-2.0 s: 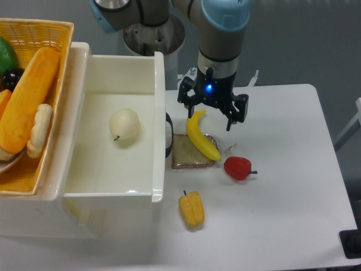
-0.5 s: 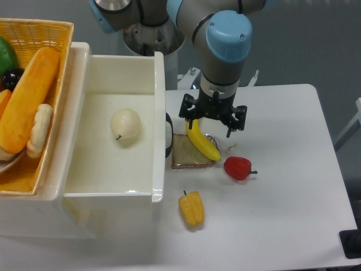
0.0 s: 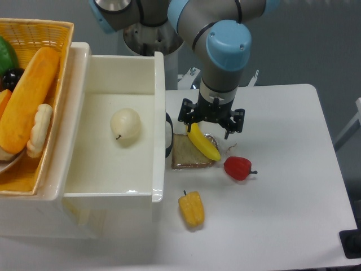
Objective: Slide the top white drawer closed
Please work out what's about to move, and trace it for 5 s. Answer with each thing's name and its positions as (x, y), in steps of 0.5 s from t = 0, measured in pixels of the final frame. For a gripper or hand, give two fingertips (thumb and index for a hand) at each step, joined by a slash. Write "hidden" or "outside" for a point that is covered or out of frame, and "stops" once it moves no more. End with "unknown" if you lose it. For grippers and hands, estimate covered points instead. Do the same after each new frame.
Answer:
white drawer with black handle: (117, 132) (117, 132) (117, 132) (117, 132) (117, 132) (117, 132) (113, 132) (102, 133) (87, 132) (75, 132) (65, 132)
pale white pear: (125, 124) (125, 124) (125, 124) (125, 124) (125, 124) (124, 124) (121, 124) (113, 125) (100, 124) (92, 124) hidden
gripper: (224, 135)/(190, 128) (223, 139)/(190, 134) (225, 143)/(192, 139) (228, 148)/(196, 144) (220, 152)/(189, 148) (212, 155)/(182, 150) (208, 156)/(177, 150) (198, 158)/(167, 151) (187, 160)/(156, 151) (171, 160)/(140, 149) (164, 160)/(133, 149)

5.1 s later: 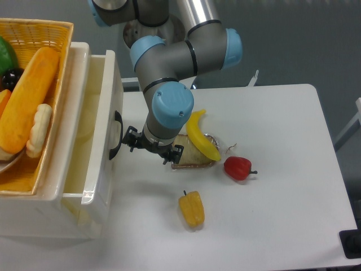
white drawer with black handle: (63, 132) (60, 132) (57, 132) (55, 132) (53, 132) (50, 132) (47, 132) stops
gripper: (163, 160)/(133, 149) (161, 160)/(131, 149) (158, 160)/(128, 148) (157, 160)/(126, 148) (156, 160)/(126, 148) (151, 159)/(121, 147) (148, 158)/(118, 146) (148, 158)/(118, 146) (147, 158)/(116, 147) (167, 162)/(135, 151) (203, 162)/(171, 149)

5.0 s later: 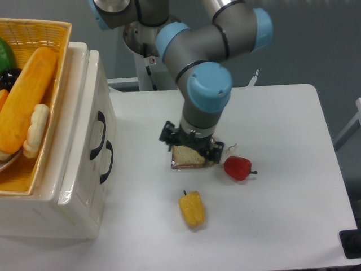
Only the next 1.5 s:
human hand: outside outside (96, 214)/(98, 196) (98, 166)/(92, 141)
gripper: (203, 162)/(171, 149) (238, 153)/(207, 138) (269, 129)/(236, 114) unknown

